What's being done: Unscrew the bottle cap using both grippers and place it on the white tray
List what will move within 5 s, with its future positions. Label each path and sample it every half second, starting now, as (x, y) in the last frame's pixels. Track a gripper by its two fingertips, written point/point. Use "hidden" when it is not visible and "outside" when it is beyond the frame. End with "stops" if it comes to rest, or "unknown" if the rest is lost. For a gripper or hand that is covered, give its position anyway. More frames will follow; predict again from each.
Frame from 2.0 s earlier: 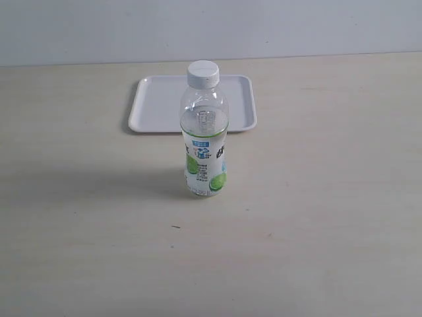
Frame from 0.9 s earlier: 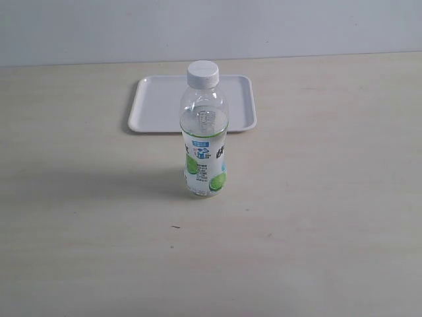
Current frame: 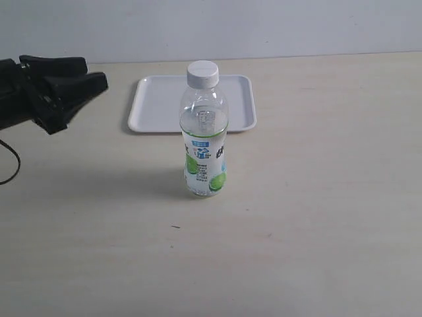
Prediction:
clear plastic bottle with lime label: (204, 135) (204, 135) (204, 135) (204, 135) (204, 135) (208, 139) (211, 142) (215, 146) stops
white bottle cap: (203, 74) (203, 74) (203, 74) (203, 74) (203, 74) (207, 79) (213, 85) (220, 93) stops
robot's left gripper: (91, 67)/(113, 85) (134, 104)/(158, 155) (167, 129)/(191, 176) (202, 143)/(228, 186) (215, 147)/(242, 187) (220, 149)/(237, 175) (223, 149)/(239, 178) (225, 149)/(239, 181) (227, 152)/(240, 184) stops
robot's right gripper: outside outside outside outside outside outside outside outside outside outside (280, 26)/(281, 25)

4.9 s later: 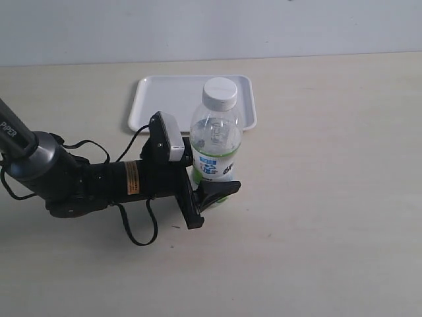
white bottle cap: (220, 93) (220, 96) hidden (223, 100) (222, 101) (221, 102) (220, 103) (219, 103) (219, 103) (220, 102) (220, 99)
robot's right gripper: outside (225, 95)/(249, 81) (205, 125)/(244, 103) (206, 105)/(245, 82) (204, 112)/(236, 93) (208, 112)/(235, 93) (213, 117)/(229, 91) (222, 119)/(221, 87) (233, 118)/(211, 88) (237, 117)/(209, 88) (214, 120)/(218, 71)

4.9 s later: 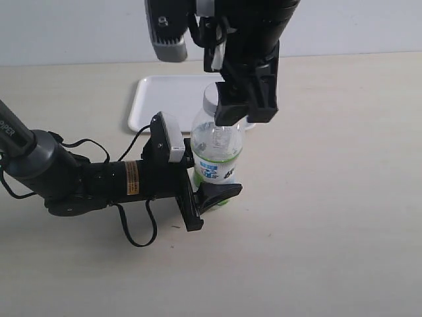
robot's right gripper: (222, 122)/(213, 71) (201, 113)/(235, 84) (210, 113)/(235, 94) (213, 116)/(231, 92) (225, 120)/(220, 89) (232, 115)/(207, 87) (245, 103)/(215, 79) (234, 116)/(206, 69) (202, 112)/(234, 78) (215, 112)/(238, 91) (222, 115)/(233, 87)

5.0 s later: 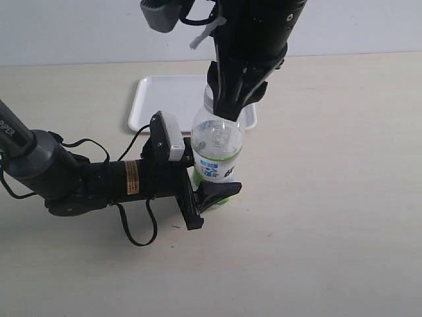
white bottle cap: (221, 98) (221, 98) (221, 96) (221, 94) (222, 94) (223, 95) (224, 95) (222, 93) (221, 90) (223, 89) hidden
robot's right gripper: (222, 115)/(233, 87) (238, 112)/(218, 83) (240, 100)/(207, 81) (240, 97)/(205, 81) (241, 114)/(205, 64) (207, 116)/(242, 76) (212, 107)/(239, 86) (217, 109)/(234, 84) (235, 108)/(213, 78) (243, 92)/(207, 77) (262, 25)/outside

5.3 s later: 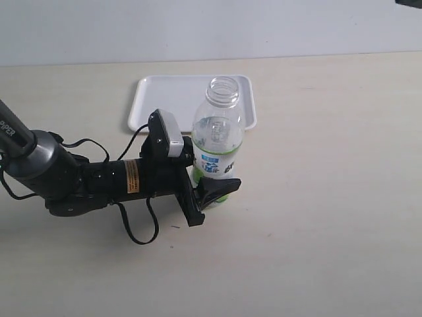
clear plastic bottle with lime label: (217, 143) (207, 133) (198, 124) (197, 122) (196, 121) (196, 121) (196, 122) (196, 122) (196, 122) (197, 124) (196, 125)
white bottle cap: hidden hidden (265, 56) hidden hidden hidden (237, 106) (236, 110) stops
robot's left gripper: (227, 152)/(241, 183) (221, 148)/(236, 176) (209, 138)/(226, 162) (207, 136)/(225, 159) (207, 136)/(225, 158) (207, 136)/(225, 158) (207, 136)/(225, 159) (207, 136)/(225, 159) (207, 136)/(225, 159) (208, 138)/(226, 161) (208, 136)/(228, 162)
robot's right gripper: outside (281, 22)/outside (251, 79)/(268, 63) (234, 94)/(251, 85) (232, 107)/(249, 100) (232, 109)/(249, 102) (226, 111)/(243, 104) (221, 114)/(247, 102) (260, 88)/(287, 70) (300, 85)/(330, 63) (300, 85)/(331, 63)

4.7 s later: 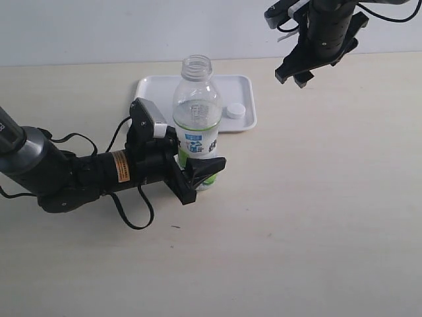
robot's left gripper: (209, 138)/(226, 161) (207, 133)/(230, 163) (186, 131)/(210, 162) (150, 129)/(172, 157) (116, 99)/(116, 100) (32, 83)/(32, 84) outside outside outside outside outside
robot's right gripper: (300, 85)/(331, 63) (301, 85)/(331, 63) (304, 87)/(334, 65) (319, 71)/(342, 56) (367, 21)/(368, 21) (420, 55)/(421, 54) outside outside outside stops

